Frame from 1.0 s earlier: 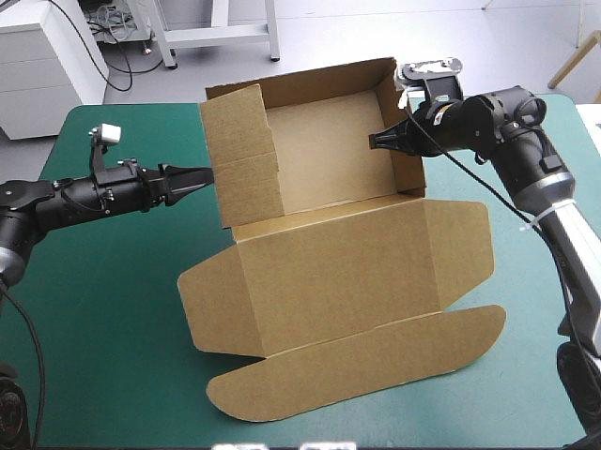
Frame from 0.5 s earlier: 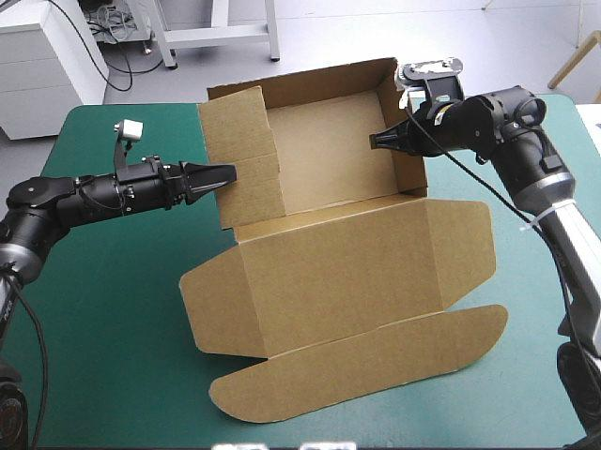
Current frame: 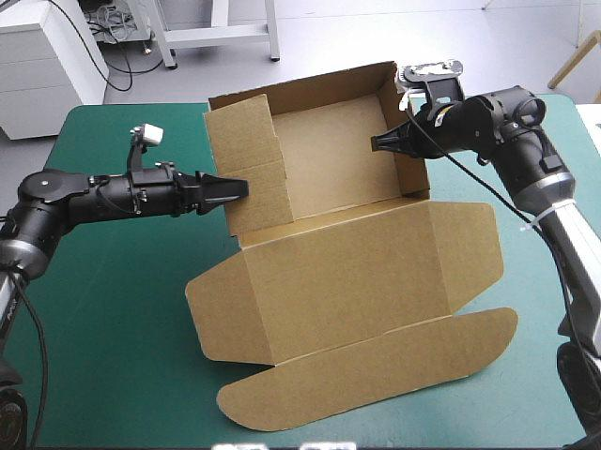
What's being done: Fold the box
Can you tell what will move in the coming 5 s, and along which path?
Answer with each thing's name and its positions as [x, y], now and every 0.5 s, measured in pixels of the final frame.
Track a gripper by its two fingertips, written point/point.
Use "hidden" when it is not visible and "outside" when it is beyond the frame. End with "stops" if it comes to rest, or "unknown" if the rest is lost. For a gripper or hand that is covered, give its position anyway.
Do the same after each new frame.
brown cardboard box: [345, 254] [340, 256] [335, 258] [337, 267] [340, 277] [339, 296] [335, 311] stops
left gripper: [248, 188]/[240, 192] [250, 178]/[234, 186] [251, 168]/[227, 179] [248, 174]/[228, 183] [245, 184]/[231, 188] [248, 200]/[240, 201] [256, 210]/[249, 211] [267, 215]/[241, 216] [280, 216]/[228, 213] [269, 169]/[209, 167] [245, 139]/[189, 131]
right gripper: [399, 145]/[408, 143] [394, 149]/[402, 147] [388, 152]/[396, 150] [391, 158]/[399, 157] [396, 165]/[405, 164] [398, 188]/[406, 187] [396, 211]/[405, 210] [380, 218]/[416, 213] [370, 220]/[424, 212] [384, 188]/[439, 181] [395, 188]/[449, 181]

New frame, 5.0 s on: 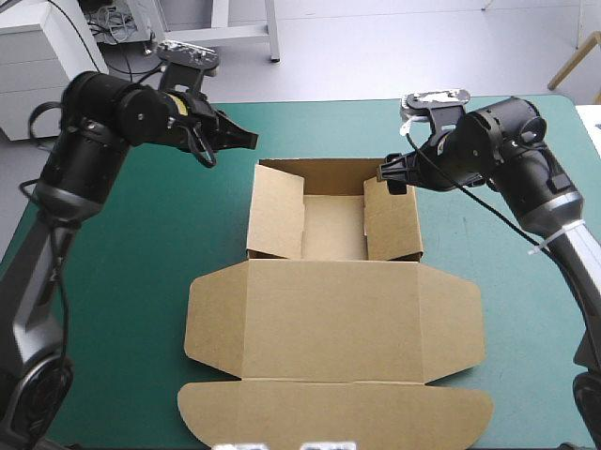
brown cardboard box: [334, 307] [334, 307] [334, 307] [334, 307] [387, 289] [470, 260] [515, 244] [517, 243] stops
left gripper: [243, 138]/[188, 129] [155, 186]/[89, 174] [103, 287]/[30, 272] [96, 299]/[22, 286] [94, 303]/[19, 291] [94, 303]/[19, 291] [90, 301]/[16, 290] [81, 298]/[10, 288] [73, 294]/[3, 286] [72, 306]/[0, 300] [85, 332]/[7, 331]
right gripper: [395, 188]/[449, 182] [391, 205]/[444, 199] [373, 223]/[423, 218] [394, 218]/[414, 216] [460, 203]/[467, 203] [552, 182]/[554, 184] [590, 173]/[599, 176] [566, 175]/[596, 179] [543, 177]/[593, 183] [505, 209]/[570, 204] [487, 265]/[559, 249]

